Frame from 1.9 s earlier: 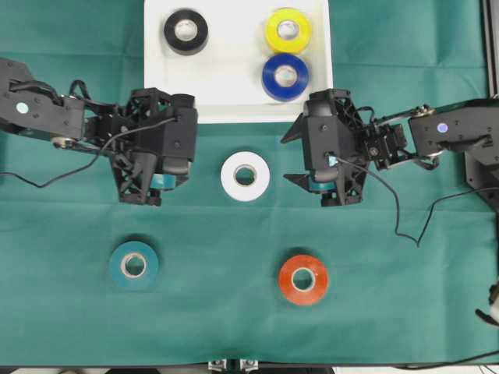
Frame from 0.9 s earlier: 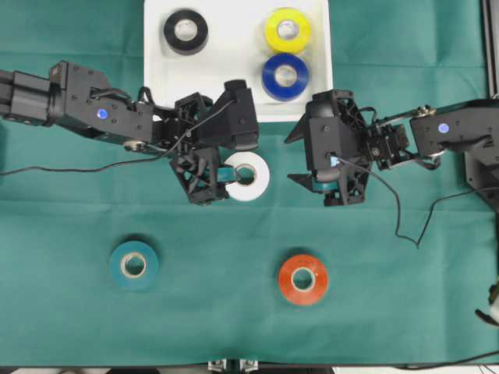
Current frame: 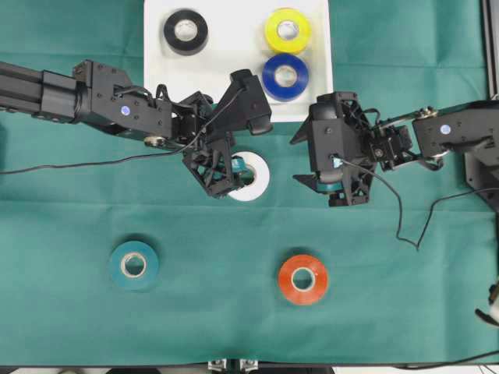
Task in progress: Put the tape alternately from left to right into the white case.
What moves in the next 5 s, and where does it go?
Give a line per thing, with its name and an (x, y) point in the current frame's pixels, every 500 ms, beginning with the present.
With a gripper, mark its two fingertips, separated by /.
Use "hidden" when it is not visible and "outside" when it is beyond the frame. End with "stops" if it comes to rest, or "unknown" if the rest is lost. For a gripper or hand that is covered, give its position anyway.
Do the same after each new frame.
white tape roll: (245, 176) (245, 176) (245, 177) (244, 177) (243, 177) (235, 161) (215, 131) (201, 102) (193, 81) (192, 84) (194, 86)
robot's left gripper: (232, 136)/(248, 183) (229, 137)/(245, 184) (242, 159)/(244, 166) (241, 161)/(242, 164) (240, 161)/(241, 164) (229, 148)/(231, 152) (211, 120)/(213, 123) (193, 79)/(195, 82) (186, 67)/(188, 70) (187, 67)/(188, 70) (180, 49)/(200, 93)

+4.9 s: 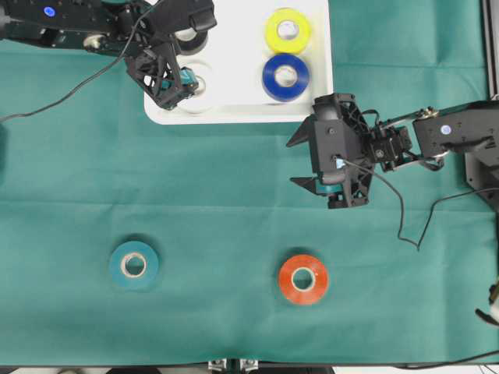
robot's left gripper: (183, 55)/(197, 88) (175, 49)/(195, 95) (163, 82)/(176, 131) (172, 117)/(177, 169) (169, 149)/(167, 203) (170, 150)/(168, 204) stops
robot's right gripper: (293, 182)/(292, 143) (293, 183)/(292, 143) (293, 182)/(291, 143) (291, 182)/(290, 142) (291, 182)/(290, 142) (291, 184)/(290, 144) (299, 220)/(296, 180) (309, 252)/(306, 211) (304, 277)/(303, 237) (297, 280)/(298, 241) (298, 278)/(300, 240)

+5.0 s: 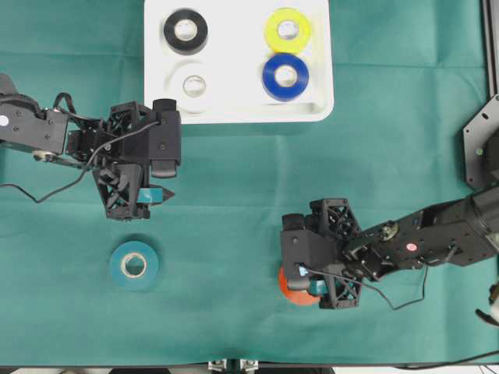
red tape roll: (303, 279) (301, 277) (290, 249) (270, 174) (255, 89) (239, 40) (237, 23) (238, 26) (237, 31) stops
robot's right gripper: (298, 278)/(300, 240) (297, 268)/(297, 253) (287, 256)/(287, 240) (265, 164)/(268, 148) (256, 75)/(263, 60) (237, 26)/(245, 12) (240, 9)/outside (239, 14)/(245, 1) (234, 21)/outside (234, 20)/outside (239, 61)/(252, 25)

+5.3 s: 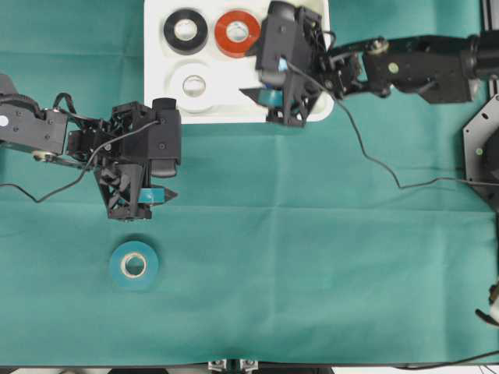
teal tape roll: (134, 266) (134, 266) (134, 266) (134, 266) (134, 266) (134, 266) (134, 266) (135, 265) (138, 263) (140, 262) (145, 247)
robot's left gripper: (176, 151)/(174, 204) (176, 151)/(174, 204) (176, 151)/(174, 204) (167, 169)/(165, 223) (148, 209)/(147, 263) (136, 219)/(137, 273) (131, 217)/(132, 269) (135, 230)/(137, 261) (137, 244)/(138, 247) (142, 249)/(142, 252) (140, 228)/(140, 231)
robot's right gripper: (241, 91)/(251, 53) (253, 147)/(256, 106) (269, 177)/(268, 137) (269, 176)/(269, 136) (270, 176)/(269, 136) (270, 177)/(269, 136) (270, 177)/(269, 137) (269, 177)/(269, 137) stops

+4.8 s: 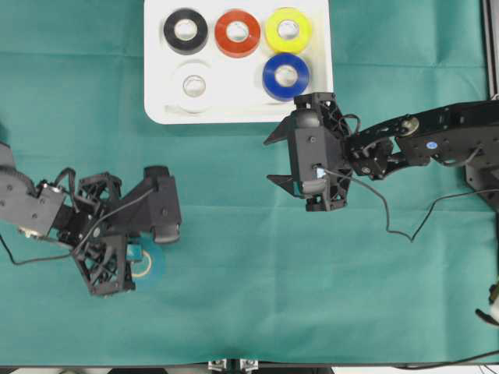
teal tape roll: (140, 263) (154, 218) (179, 156) (199, 127) (219, 100) (240, 72) stops
robot's left gripper: (140, 245)/(140, 248) (152, 198)/(153, 201) (178, 139)/(179, 142) (215, 85)/(216, 88) (240, 66)/(241, 70) (241, 58)/(242, 61) (241, 56)/(242, 59) (236, 37)/(247, 74) (227, 44)/(238, 82) (207, 84)/(212, 125) (190, 123)/(189, 165)

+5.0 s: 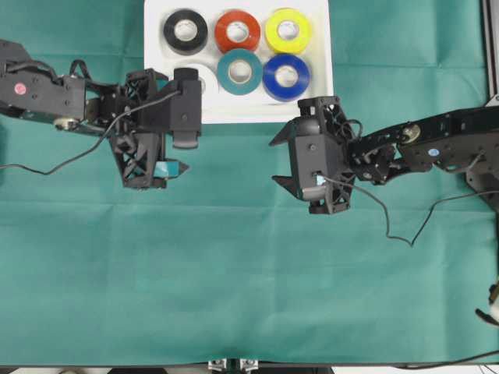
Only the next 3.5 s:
robot's left gripper: (190, 123)/(188, 166) (184, 136)/(181, 179) (184, 136)/(180, 179) (167, 133)/(163, 177) (157, 130)/(153, 174) (137, 127)/(133, 172) (122, 124)/(117, 169) (112, 121)/(107, 167)
robot's right gripper: (275, 181)/(274, 141) (275, 181)/(274, 141) (275, 181)/(275, 141) (280, 176)/(280, 135) (298, 169)/(299, 127) (318, 164)/(319, 121) (334, 159)/(335, 115) (355, 155)/(357, 110)

